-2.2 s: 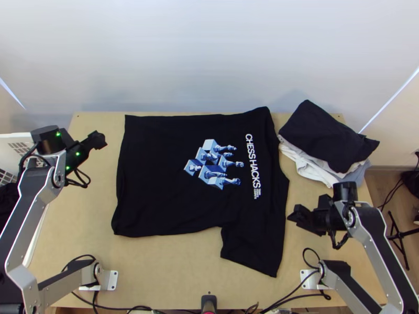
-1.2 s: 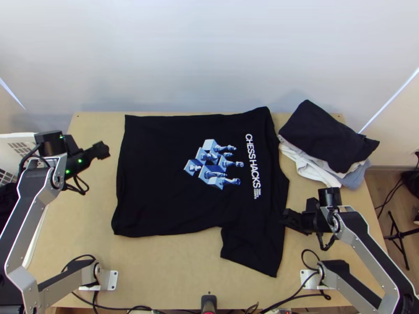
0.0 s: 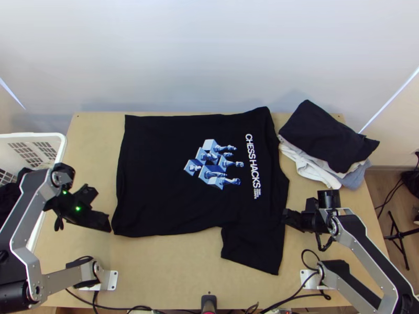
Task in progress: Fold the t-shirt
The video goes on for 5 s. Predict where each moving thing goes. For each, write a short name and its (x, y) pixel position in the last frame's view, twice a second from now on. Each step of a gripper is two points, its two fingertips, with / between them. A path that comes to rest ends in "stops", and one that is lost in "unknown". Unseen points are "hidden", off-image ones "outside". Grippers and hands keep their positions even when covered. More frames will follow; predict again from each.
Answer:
black printed t-shirt: (207, 180) (207, 180) (208, 180) (208, 166) (204, 142) (208, 108) (206, 165) (201, 192) (196, 186) (198, 160) (208, 114)
robot's left gripper: (94, 229)/(111, 233) (106, 231)/(119, 236) (112, 228)/(118, 231) (117, 213)/(117, 213) (105, 143)/(105, 143) (37, 88)/(37, 88) outside outside (73, 140)/(73, 140) (85, 105)/(85, 105) (60, 72)/(60, 72)
robot's right gripper: (282, 221)/(282, 221) (282, 221)/(282, 221) (282, 221)/(282, 221) (291, 199)/(291, 199) (308, 124)/(308, 124) (367, 64)/(367, 64) outside (389, 129)/(389, 129) (300, 116)/(300, 116) (291, 86)/(291, 86) (326, 40)/(326, 40)

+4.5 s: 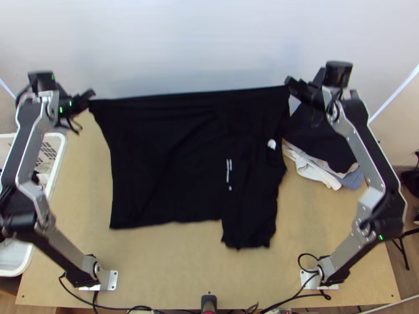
black printed t-shirt: (198, 160) (208, 114) (213, 131) (208, 223) (203, 228) (203, 219) (198, 205) (196, 200) (195, 196) (194, 196) (193, 200)
robot's left gripper: (85, 105)/(85, 105) (60, 72)/(60, 72) outside outside (95, 160)/(95, 160) (112, 153)/(112, 153) (112, 141)/(112, 141) (113, 131)/(113, 131) (113, 128)/(113, 128) (108, 132)/(108, 132) (108, 147)/(108, 147)
robot's right gripper: (291, 86)/(291, 86) (326, 40)/(326, 40) outside (412, 147)/(412, 147) (287, 150)/(287, 150) (278, 144)/(278, 144) (275, 136)/(275, 136) (272, 124)/(272, 124) (270, 132)/(270, 132) (271, 142)/(271, 142) (271, 154)/(271, 154)

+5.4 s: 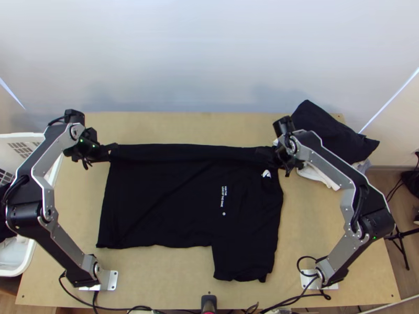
robot's left gripper: (110, 160)/(110, 160) (101, 166)/(116, 162) (88, 175)/(109, 179) (85, 213)/(95, 233) (93, 229)/(95, 253) (98, 228)/(108, 244) (99, 239)/(110, 251) (96, 240)/(106, 251) (99, 244)/(103, 247) (102, 243)/(102, 243) (103, 242)/(103, 242)
robot's right gripper: (270, 165)/(270, 165) (269, 169)/(279, 172) (282, 176)/(301, 183) (275, 193)/(293, 199) (270, 204)/(288, 209) (268, 206)/(286, 211) (267, 206)/(284, 211) (266, 207)/(283, 212) (266, 210)/(285, 216) (264, 247)/(288, 252) (269, 250)/(280, 251)

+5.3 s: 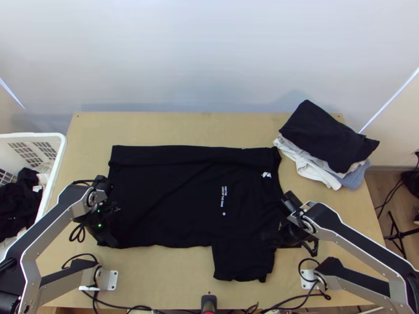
black printed t-shirt: (193, 202) (193, 202) (193, 202) (195, 201) (196, 199) (197, 196) (196, 184) (195, 175) (194, 171) stops
robot's left gripper: (103, 241)/(103, 241) (104, 240)/(104, 240) (104, 240)/(104, 240) (108, 236)/(108, 236) (110, 226)/(110, 226) (103, 218)/(103, 218) (101, 193)/(101, 193) (99, 169)/(99, 169) (104, 154)/(104, 154) (106, 151)/(108, 151) (88, 139)/(106, 136)
robot's right gripper: (268, 247)/(278, 247) (267, 246)/(273, 245) (266, 248)/(278, 247) (272, 241)/(272, 241) (276, 231)/(276, 231) (276, 220)/(276, 220) (276, 192)/(276, 192) (276, 172)/(276, 172) (273, 153)/(273, 153) (268, 144)/(270, 144) (270, 130)/(294, 133)

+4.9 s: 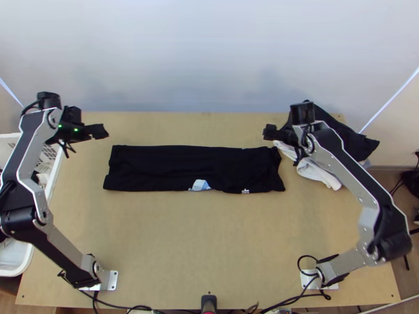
black printed t-shirt: (194, 169) (194, 169) (194, 169) (194, 169) (195, 169) (168, 168) (161, 166) (179, 165) (187, 167) stops
robot's left gripper: (91, 138)/(109, 136) (92, 156)/(107, 152) (101, 168)/(114, 165) (111, 170)/(123, 167) (124, 167)/(132, 165) (93, 160)/(93, 159) (95, 149)/(95, 149) (162, 145)/(163, 145) (200, 160)/(205, 160) (212, 150)/(230, 153) (188, 137)/(206, 139)
robot's right gripper: (267, 130)/(290, 134) (267, 140)/(285, 150) (270, 140)/(284, 156) (270, 144)/(284, 159) (269, 147)/(283, 162) (271, 150)/(286, 165) (271, 150)/(286, 165) (277, 148)/(291, 164) (281, 148)/(294, 164) (261, 161)/(276, 174) (231, 158)/(247, 167)

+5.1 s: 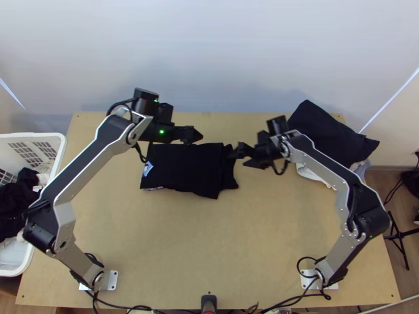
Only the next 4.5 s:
black printed t-shirt: (188, 169) (188, 169) (188, 169) (188, 169) (187, 169) (187, 169) (220, 131) (267, 95) (308, 83) (318, 81)
robot's left gripper: (185, 137)/(203, 138) (180, 135)/(198, 135) (176, 131)/(194, 132) (172, 131)/(190, 131) (170, 131)/(188, 130) (169, 131)/(186, 130) stops
robot's right gripper: (226, 156)/(242, 164) (217, 159)/(238, 161) (216, 169)/(237, 170) (214, 169)/(233, 172) (207, 169)/(224, 173) (209, 166)/(210, 166) (225, 121)/(226, 121) (274, 82)/(275, 83) (316, 69)/(316, 70) (330, 70)/(330, 71)

